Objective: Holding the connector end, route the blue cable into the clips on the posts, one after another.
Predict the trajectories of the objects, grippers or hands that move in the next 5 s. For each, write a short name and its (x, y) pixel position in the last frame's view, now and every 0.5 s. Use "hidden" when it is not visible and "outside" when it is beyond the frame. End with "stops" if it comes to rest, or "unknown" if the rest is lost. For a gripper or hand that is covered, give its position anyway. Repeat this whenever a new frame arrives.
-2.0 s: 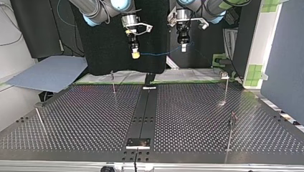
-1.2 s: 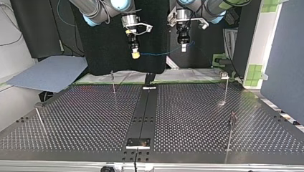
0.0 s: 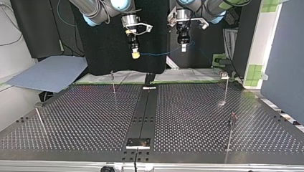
blue cable: (178, 49) (178, 49) (178, 49) (178, 49) (178, 49) (178, 49) (178, 49) (181, 47) (182, 45) (179, 47) (184, 51)
robot's left gripper: (183, 50) (183, 50) (183, 50) (183, 50) (183, 50) (183, 50) (183, 50) (193, 49) (193, 46) (189, 49) (196, 51)
robot's right gripper: (136, 55) (136, 55) (136, 55) (136, 55) (136, 55) (136, 54) (136, 54) (143, 52) (142, 51) (137, 57) (142, 62)

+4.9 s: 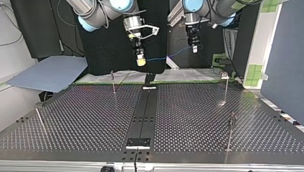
blue cable: (183, 49) (188, 57) (192, 65) (199, 73) (206, 81) (213, 89) (218, 96) (223, 102) (225, 105) (227, 108) (227, 111)
robot's left gripper: (194, 50) (199, 58) (206, 65) (218, 76) (220, 79) (233, 93) (242, 100) (249, 108) (250, 111) (251, 115) (250, 120)
robot's right gripper: (141, 61) (148, 62) (158, 68) (164, 75) (169, 87) (170, 90) (175, 94) (179, 99) (184, 101) (184, 103) (184, 106)

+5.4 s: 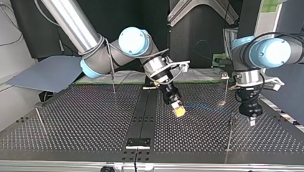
blue cable: (227, 113) (227, 117) (227, 121) (223, 122) (220, 122) stops
robot's left gripper: (252, 123) (250, 127) (254, 135) (253, 137) (253, 137) (255, 132) (257, 130) (252, 123) (242, 107) (241, 103) (241, 102)
robot's right gripper: (180, 109) (177, 112) (171, 119) (164, 126) (159, 130) (160, 129) (161, 129) (161, 128) (162, 128) stops

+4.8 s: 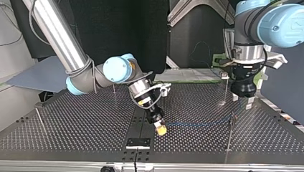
blue cable: (220, 121) (220, 121) (220, 121) (221, 121) (223, 122) (226, 120) stops
robot's left gripper: (242, 102) (237, 103) (237, 103) (237, 103) (223, 103) (219, 103) (216, 114) (216, 121) (218, 127) stops
robot's right gripper: (163, 128) (163, 128) (163, 127) (164, 127) (169, 125) (174, 123) (174, 122) (174, 122) (172, 123) stops

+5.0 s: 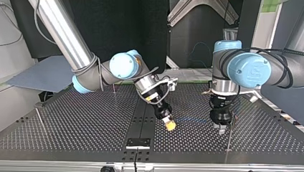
blue cable: (228, 118) (228, 118) (225, 116) (218, 112) (213, 107) (211, 103) (209, 104) (206, 104) (203, 104) (200, 98) (198, 96)
robot's left gripper: (219, 128) (218, 127) (212, 120) (196, 111) (184, 103) (171, 95) (162, 87) (158, 81) (154, 75) (150, 69) (146, 65)
robot's right gripper: (171, 123) (171, 123) (168, 120) (158, 110) (148, 102) (141, 92) (136, 86) (130, 79) (127, 74) (123, 65) (117, 63)

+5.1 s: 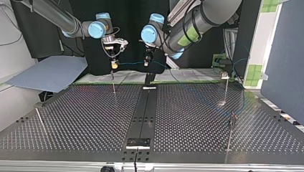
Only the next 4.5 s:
blue cable: (198, 95) (195, 94) (191, 96) (188, 98) (185, 99) (183, 100) (182, 100) (181, 97) (180, 94) (180, 94)
robot's left gripper: (145, 64) (142, 64) (134, 59) (128, 61) (127, 64) (127, 67) (129, 69) (130, 66) (127, 67) (126, 68)
robot's right gripper: (116, 64) (110, 64) (102, 62) (100, 62) (100, 62) (99, 63) (99, 63) (99, 65) stops

